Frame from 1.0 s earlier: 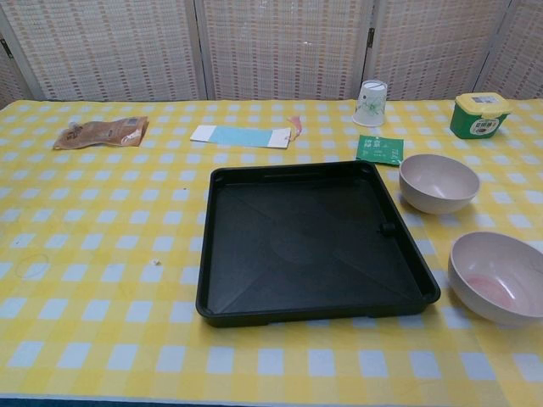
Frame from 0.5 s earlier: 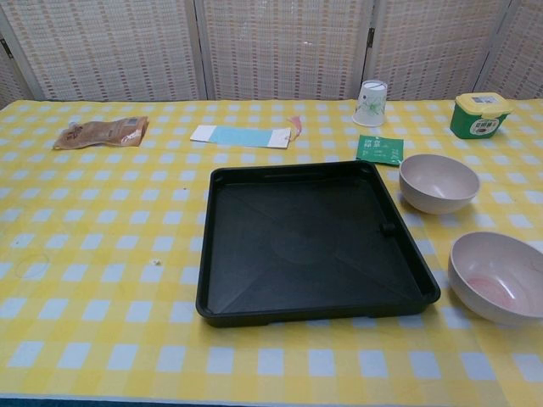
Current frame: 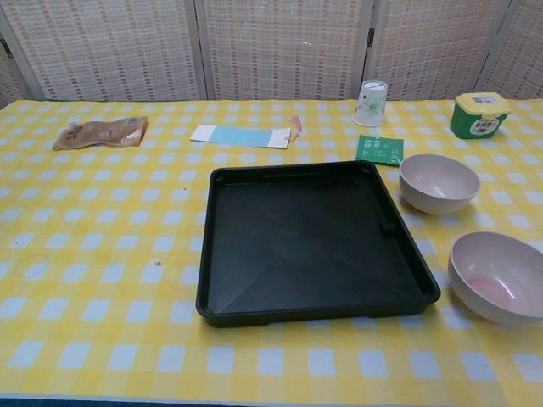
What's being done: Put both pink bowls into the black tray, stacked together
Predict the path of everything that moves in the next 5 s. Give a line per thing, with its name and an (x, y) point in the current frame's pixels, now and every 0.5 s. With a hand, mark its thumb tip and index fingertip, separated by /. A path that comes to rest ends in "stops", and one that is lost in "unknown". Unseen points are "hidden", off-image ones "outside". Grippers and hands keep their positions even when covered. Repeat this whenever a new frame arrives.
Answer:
pink bowl with red stain: (503, 278) (503, 278) (500, 271) (481, 234) (419, 185) (338, 209) (312, 210) stops
five-fingered robot hand: outside (541, 314)/(540, 301) (540, 304)/(532, 294) (517, 275)/(517, 267) (448, 221)/(447, 212) (365, 240)/(361, 232) (368, 226)/(340, 183) (427, 198)/(411, 154) (486, 199)/(458, 173) (470, 206)/(451, 190) (455, 203)/(448, 192)

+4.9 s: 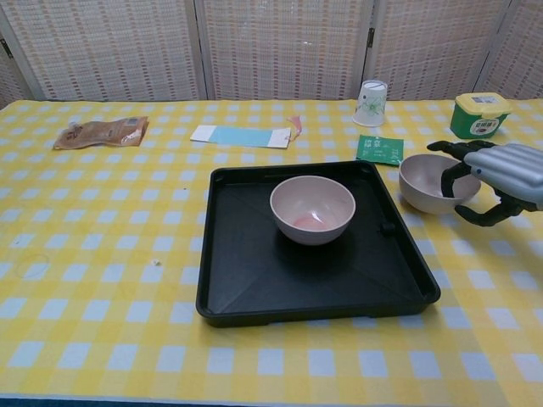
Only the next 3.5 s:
plain pink bowl: (439, 183) (421, 175) (370, 153) (333, 175) (310, 187) (309, 189) (312, 194) (312, 198)
five-fingered robot hand: (456, 208)/(449, 197) (452, 184)/(446, 171) (409, 162)/(402, 149) (370, 184)/(363, 172) (345, 199)/(338, 188) (344, 202)/(338, 192) (346, 209)/(340, 198) (354, 210)/(337, 194)

